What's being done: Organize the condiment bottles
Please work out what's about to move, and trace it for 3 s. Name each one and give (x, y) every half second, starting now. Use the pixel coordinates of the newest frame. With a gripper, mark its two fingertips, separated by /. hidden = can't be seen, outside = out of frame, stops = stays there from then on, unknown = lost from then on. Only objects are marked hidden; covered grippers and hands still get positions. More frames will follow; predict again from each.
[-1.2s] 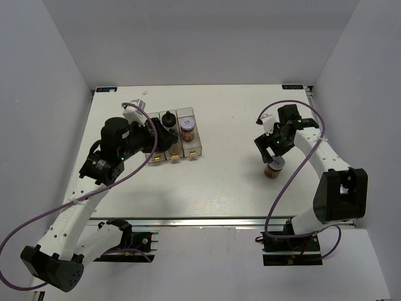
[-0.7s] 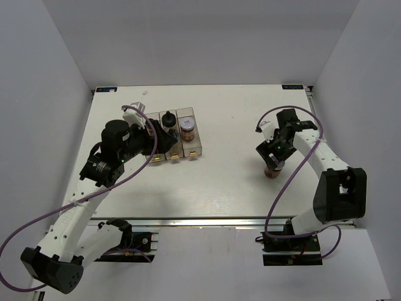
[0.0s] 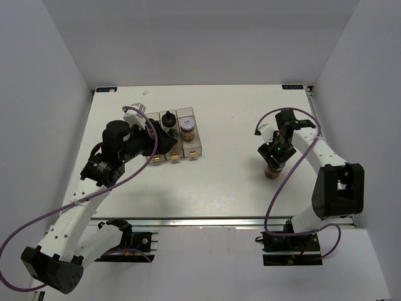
brown jar with white lid: (274, 167) (249, 145) (210, 134) (193, 135) (192, 138) stops
robot's left gripper: (159, 141)/(176, 140) (159, 140)/(176, 139) (152, 141)/(170, 140) (147, 143)/(165, 141) (147, 143)/(165, 141) (145, 145)/(163, 142) (144, 146)/(163, 143)
robot's right gripper: (272, 170)/(282, 161) (251, 146)/(259, 135) (206, 130)/(212, 119) (189, 135)/(195, 124) (188, 137)/(193, 126) (187, 143)/(194, 131) (197, 133)/(207, 119)

